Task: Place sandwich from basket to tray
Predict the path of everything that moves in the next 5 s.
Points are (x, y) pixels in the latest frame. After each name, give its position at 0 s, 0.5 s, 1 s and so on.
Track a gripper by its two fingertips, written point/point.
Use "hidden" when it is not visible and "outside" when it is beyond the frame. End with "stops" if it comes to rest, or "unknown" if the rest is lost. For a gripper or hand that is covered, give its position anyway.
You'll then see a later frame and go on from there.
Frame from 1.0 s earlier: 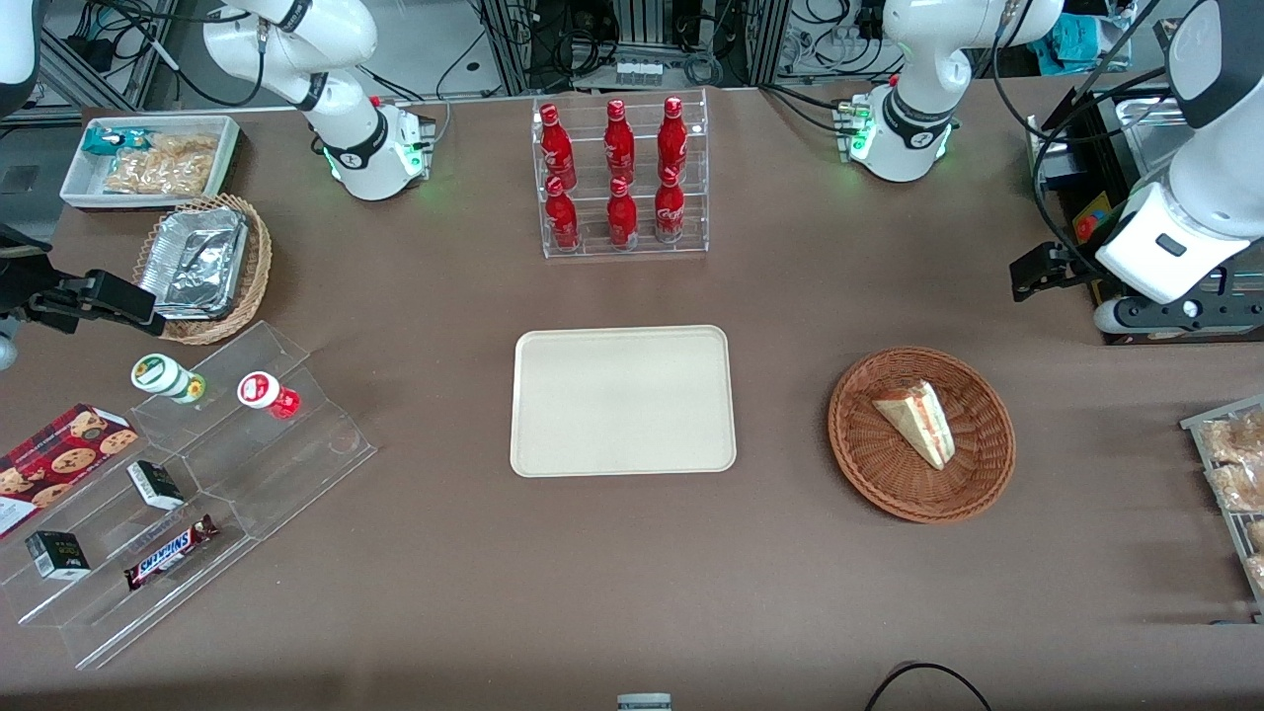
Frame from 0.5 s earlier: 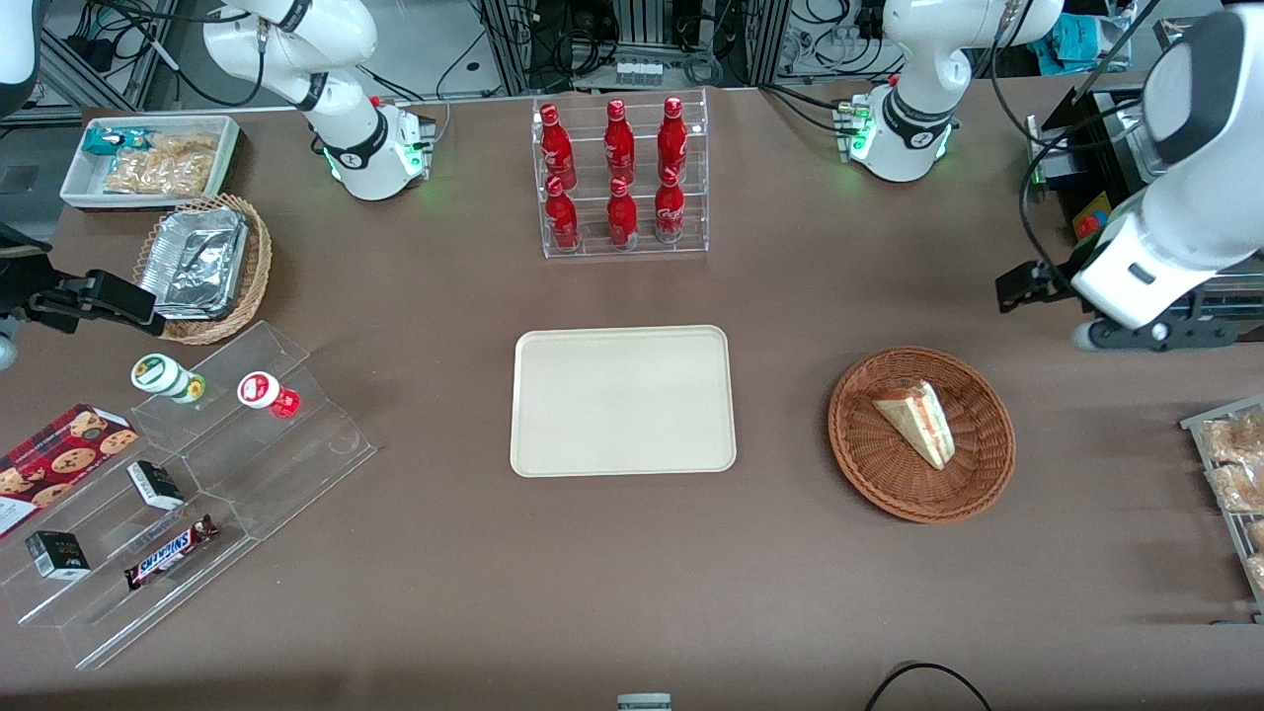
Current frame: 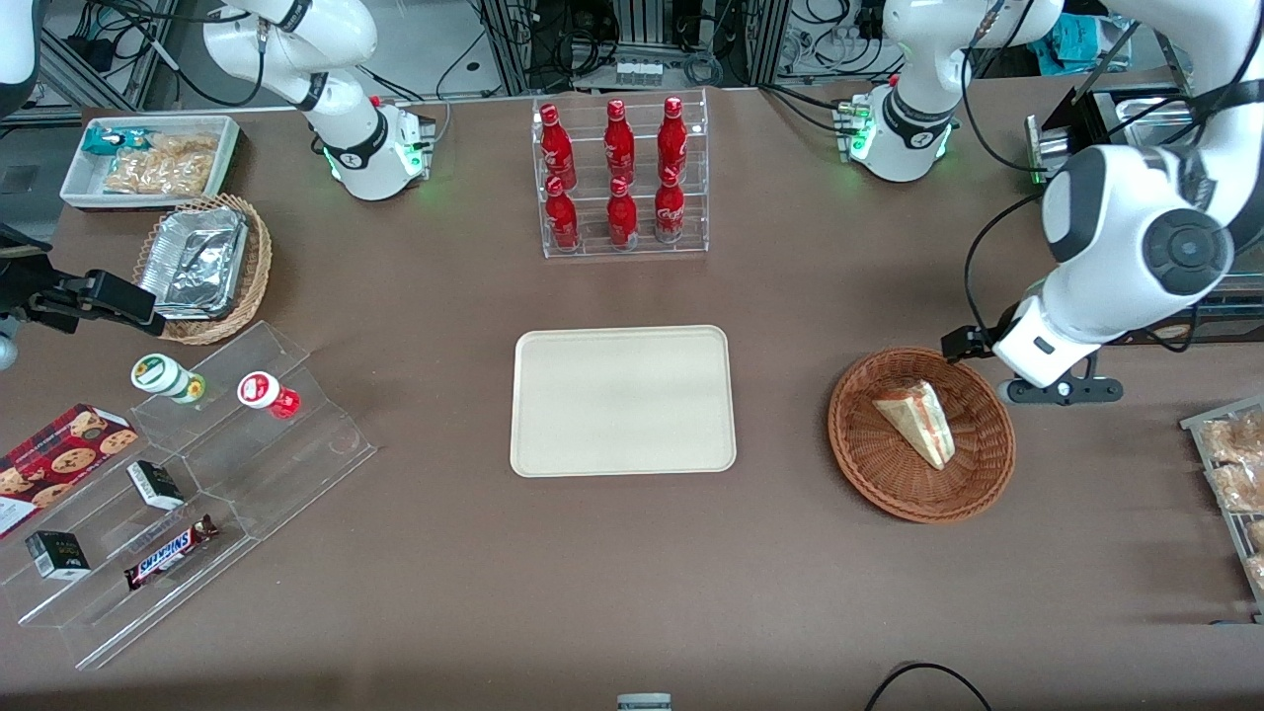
triangular sandwich: (916, 423) (916, 423) (916, 423) (915, 423) (909, 426) (832, 427) (732, 421) (656, 402) (637, 395) (628, 391) (628, 391)
gripper: (952, 359)/(1015, 357) (927, 387)/(978, 365) (910, 420)/(946, 385) (902, 418)/(923, 396) (919, 411)/(926, 404) (835, 405)/(844, 403) (716, 398)/(725, 397) (648, 376)/(657, 374) (628, 367)/(637, 367) (612, 375)/(640, 371) (622, 367)/(678, 356)

